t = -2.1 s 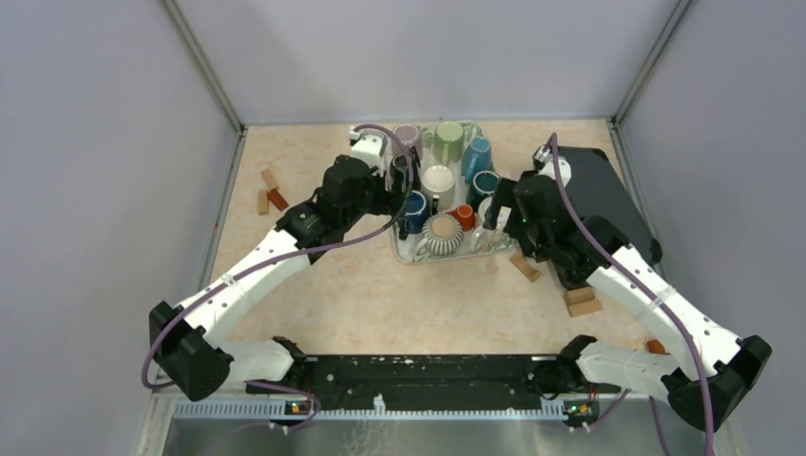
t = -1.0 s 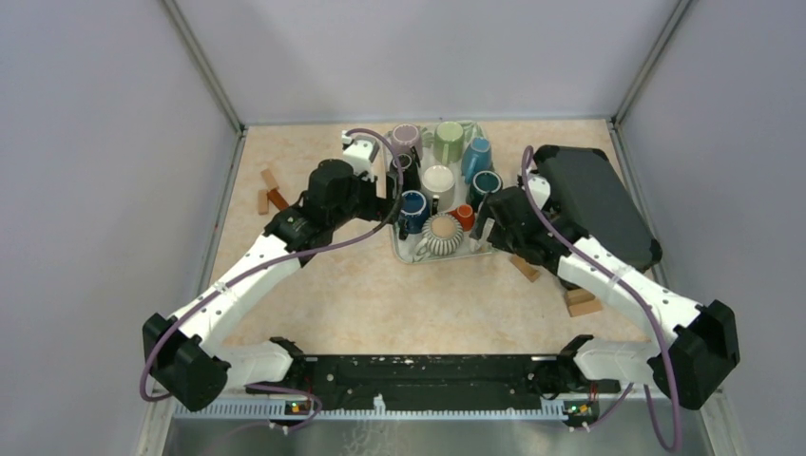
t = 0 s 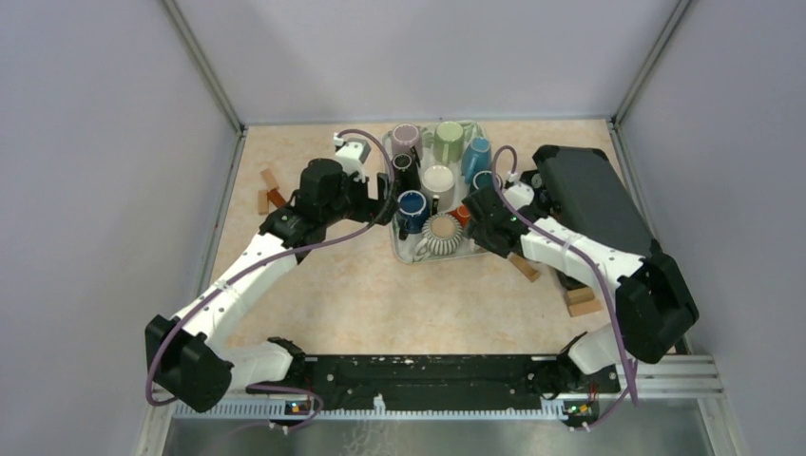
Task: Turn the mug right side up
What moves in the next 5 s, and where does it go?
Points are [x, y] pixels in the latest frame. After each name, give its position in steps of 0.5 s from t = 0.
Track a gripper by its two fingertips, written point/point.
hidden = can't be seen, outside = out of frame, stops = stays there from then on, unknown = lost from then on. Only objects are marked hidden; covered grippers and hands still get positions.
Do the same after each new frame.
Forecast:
white floral mug with orange inside: [490, 223] [490, 223] [490, 223] [490, 223] [490, 223] [490, 224] [492, 225] [490, 221] [484, 204] [456, 168] [429, 147]
robot's left gripper: [366, 198]/[398, 205] [365, 201]/[396, 208] [367, 203]/[397, 209] [368, 203]/[398, 209] [370, 204]/[399, 210] [380, 211]/[407, 213] [396, 225]/[418, 222] [406, 232]/[423, 225] [412, 231]/[425, 220] [423, 211]/[427, 195] [425, 192]/[425, 177]
robot's right gripper: [473, 232]/[494, 243] [477, 234]/[494, 241] [481, 234]/[490, 237] [484, 230]/[495, 233] [485, 230]/[492, 231] [487, 230]/[493, 231] [496, 232]/[502, 234] [497, 229]/[503, 231] [495, 218]/[501, 221] [463, 174]/[468, 177] [437, 156]/[441, 159]

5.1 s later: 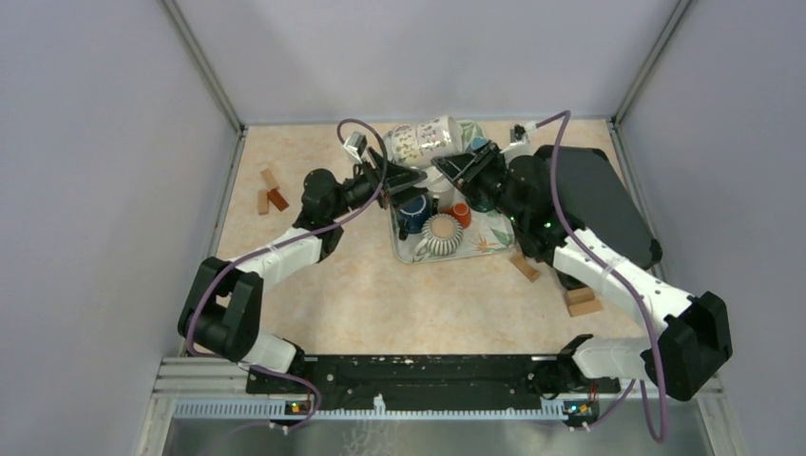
white floral mug with orange inside: [422, 144] [419, 145] [419, 150] [418, 155] [414, 159] [393, 146] [366, 133] [357, 137] stops
robot's left gripper: [426, 187]/[426, 173] [422, 178]/[422, 172] [416, 178]/[416, 175] [410, 176]/[411, 173] [403, 180]/[406, 177] [387, 166]/[391, 164] [359, 148]/[365, 146] [346, 159]/[352, 158] [350, 157]/[356, 157] [352, 156]/[358, 155] [342, 145]/[366, 144]
robot's right gripper: [434, 159]/[437, 163] [431, 164]/[432, 167] [423, 168]/[425, 172] [415, 183]/[418, 188] [411, 187]/[418, 195] [408, 187]/[424, 201] [425, 188]/[452, 199] [447, 193]/[478, 201] [456, 208]/[489, 211] [455, 218]/[489, 220] [455, 225]/[489, 227]

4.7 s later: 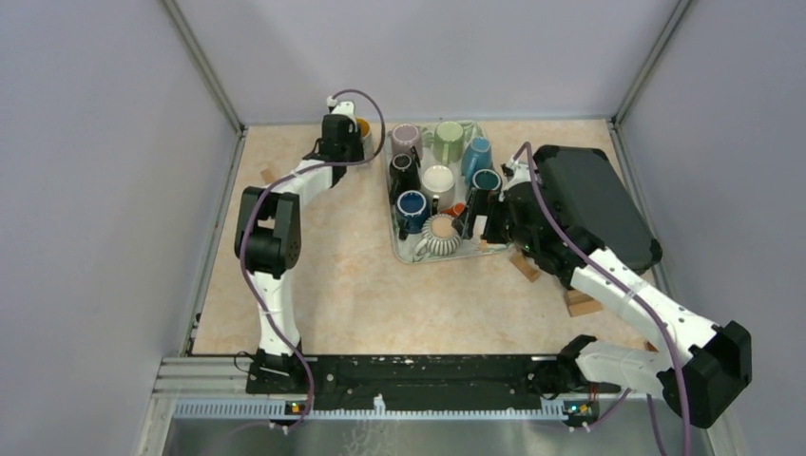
robot's left gripper: [349, 152]/[361, 151] [340, 145]/[370, 143] [336, 133]/[367, 131] [347, 139]/[377, 135] [368, 155]/[398, 156] [367, 162]/[396, 166] [370, 163]/[399, 167] [372, 164]/[400, 169] stops
robot's right gripper: [454, 222]/[488, 224] [454, 226]/[488, 227] [456, 222]/[490, 223] [477, 198]/[510, 201] [472, 199]/[504, 195] [469, 199]/[500, 193] [461, 205]/[491, 201] [474, 201]/[491, 200] [478, 206]/[490, 204] [481, 202]/[490, 201] [484, 201]/[487, 201]

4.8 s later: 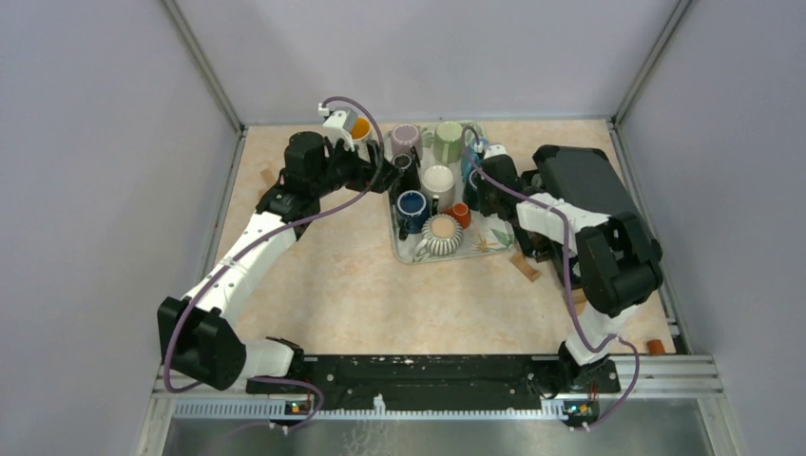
dark green mug: [480, 189] [480, 188] [482, 180] [485, 171] [474, 167] [445, 164] [422, 158] [416, 157] [414, 156] [416, 157] [409, 157]
robot's left gripper: [374, 166]/[401, 171] [381, 173]/[406, 173] [387, 180]/[408, 175] [394, 183]/[412, 175] [403, 185]/[418, 176] [408, 189]/[419, 180] [412, 192]/[419, 182] [420, 192]/[423, 187] [421, 188]/[422, 186] [419, 188]/[420, 187] [414, 185]/[416, 183]
robot's right gripper: [484, 202]/[488, 201] [485, 202]/[488, 201] [489, 197]/[493, 196] [496, 193]/[500, 193] [480, 182]/[483, 182] [450, 181]/[452, 182] [431, 179]/[432, 180] [419, 180]/[420, 181] [419, 177]/[420, 178] [418, 180]/[420, 182] [416, 178]/[427, 187]

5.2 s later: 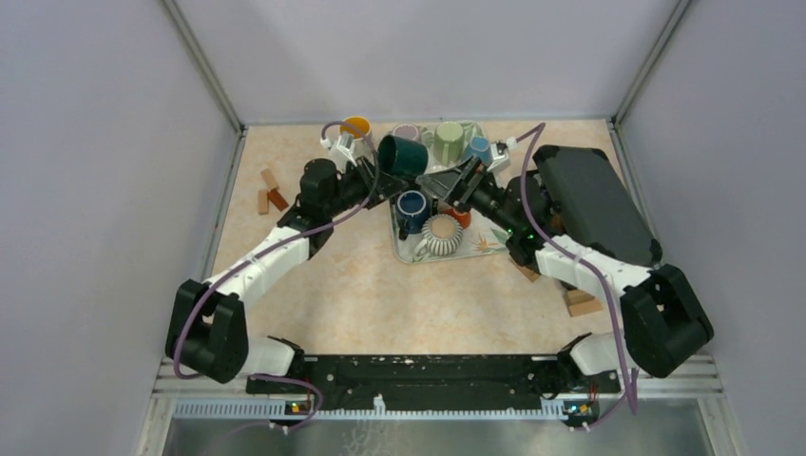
dark green mug: [403, 156] [357, 133] [323, 141] [321, 141] [326, 152] [326, 152] [326, 152] [326, 152] [326, 152] hidden hidden
robot's left gripper: [404, 184]/[406, 182] [358, 157]/[362, 156] [319, 163]/[323, 161] [324, 158]/[328, 157] [327, 169]/[331, 168] [327, 169]/[332, 168] [325, 164]/[337, 161] [315, 154]/[342, 146] [319, 145]/[349, 136] [361, 162]/[393, 161] [364, 185]/[395, 188]
robot's right gripper: [418, 178]/[430, 186] [426, 187]/[447, 194] [443, 187]/[473, 196] [459, 195]/[493, 204] [457, 196]/[491, 203] [454, 198]/[488, 204] [454, 200]/[488, 205] [454, 202]/[488, 207] [457, 202]/[492, 208] [464, 166]/[494, 178] [460, 156]/[483, 165]

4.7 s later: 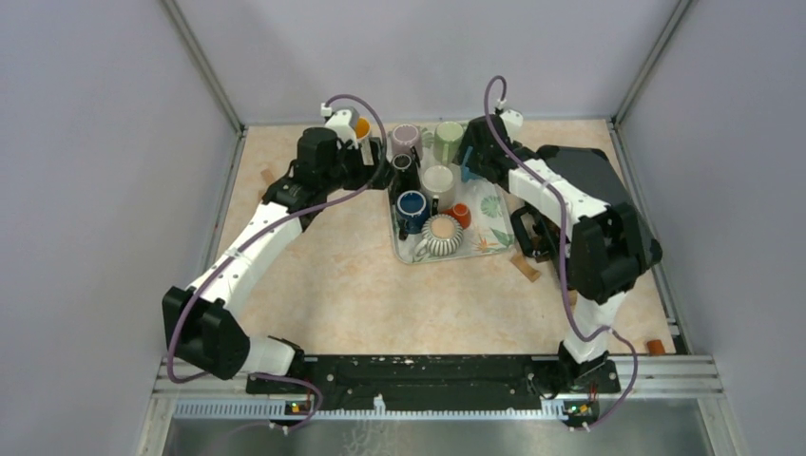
light blue flower mug: [476, 159] [476, 159] [476, 159] [476, 159] [476, 159] [476, 156] [478, 148] [468, 136] [445, 134] [422, 129] [414, 133]
robot's left gripper: [364, 171]/[395, 172] [364, 186]/[395, 190] [367, 188]/[397, 192] [367, 188]/[397, 193] [368, 189]/[398, 193] [371, 190]/[400, 192] [382, 188]/[407, 185] [398, 182]/[417, 174] [411, 176]/[422, 165] [417, 175]/[422, 163] [420, 169]/[421, 161]
robot's right gripper: [461, 158]/[489, 169] [462, 159]/[484, 167] [472, 163]/[484, 168] [472, 166]/[480, 169] [472, 169]/[478, 170] [473, 168]/[475, 169] [477, 155]/[480, 156] [469, 146]/[470, 147] [443, 150]/[444, 151] [421, 147]/[422, 148] [416, 151]/[417, 152]

